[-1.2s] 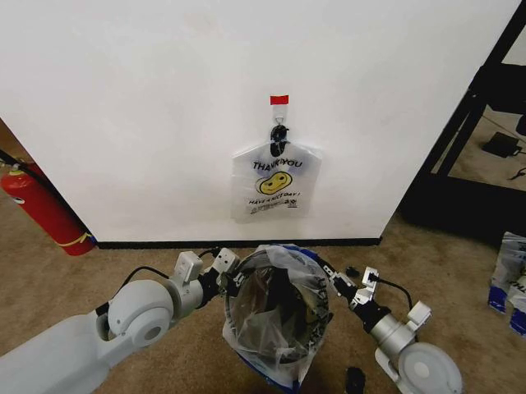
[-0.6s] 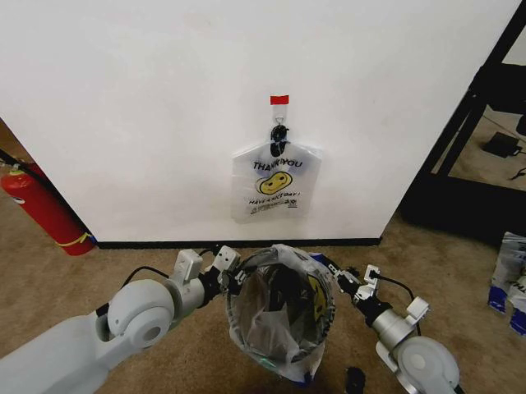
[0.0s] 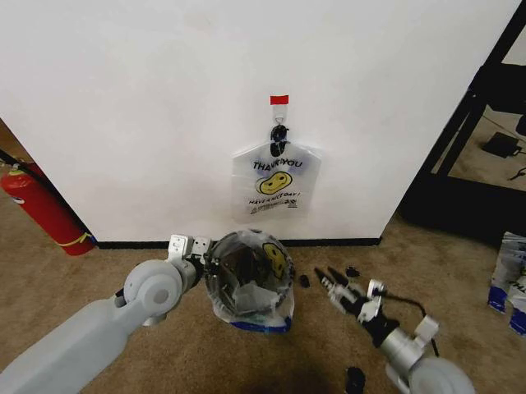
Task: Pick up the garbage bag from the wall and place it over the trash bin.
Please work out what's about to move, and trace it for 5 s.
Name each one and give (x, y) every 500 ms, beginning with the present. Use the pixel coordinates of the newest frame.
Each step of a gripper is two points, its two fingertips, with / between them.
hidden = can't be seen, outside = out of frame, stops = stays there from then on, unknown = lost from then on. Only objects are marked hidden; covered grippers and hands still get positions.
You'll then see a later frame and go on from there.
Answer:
translucent smiley garbage bag: (251, 281) (254, 274) (258, 275) (259, 275) (262, 276) (258, 278) (248, 277) (244, 279) (278, 290) stops
red trash bin with black rim: (250, 277) (252, 270) (256, 272) (257, 272) (260, 274) (256, 277) (246, 274) (244, 278) (276, 289) stops
robot's left gripper: (220, 260)/(220, 260) (220, 256)/(221, 256) (223, 257)/(224, 257) (224, 258)/(224, 258) (228, 262)/(228, 262) (218, 262)/(219, 262) (212, 262)/(213, 262) (210, 262)/(211, 262) (248, 271)/(248, 271) (247, 266)/(247, 266) (243, 267)/(244, 267)
robot's right gripper: (332, 267)/(321, 267) (305, 310)/(286, 322) (296, 308)/(286, 314) (293, 308)/(292, 309) (296, 302)/(296, 302) (303, 301)/(296, 304) (314, 301)/(296, 314) (307, 280)/(285, 297) (309, 272)/(295, 276) (279, 276)/(279, 276) (263, 278)/(263, 278)

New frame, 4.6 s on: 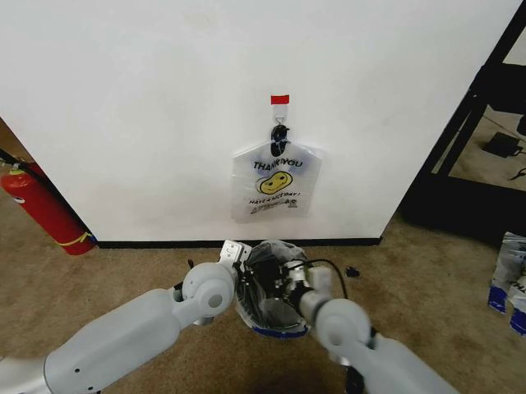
translucent smiley garbage bag: (275, 289) (274, 291) (275, 292) (276, 293) (271, 292) (265, 290) (252, 290) (256, 293) stops
red trash bin with black rim: (275, 288) (274, 290) (275, 291) (276, 292) (271, 291) (264, 289) (251, 289) (255, 293) stops
robot's left gripper: (247, 266)/(247, 266) (242, 266)/(242, 266) (246, 267)/(246, 267) (244, 267)/(244, 267) (242, 267)/(242, 267) (235, 268)/(235, 268) (215, 276)/(216, 276) (224, 287)/(225, 287) (226, 283)/(232, 284) (216, 236)/(240, 240) (154, 223)/(195, 225)
robot's right gripper: (273, 277)/(273, 277) (263, 280)/(263, 280) (258, 278)/(258, 278) (270, 286)/(270, 286) (271, 283)/(271, 283) (270, 276)/(270, 276) (310, 255)/(310, 255) (338, 248)/(338, 248) (338, 250)/(338, 250) (340, 245)/(340, 245) (356, 249)/(356, 249)

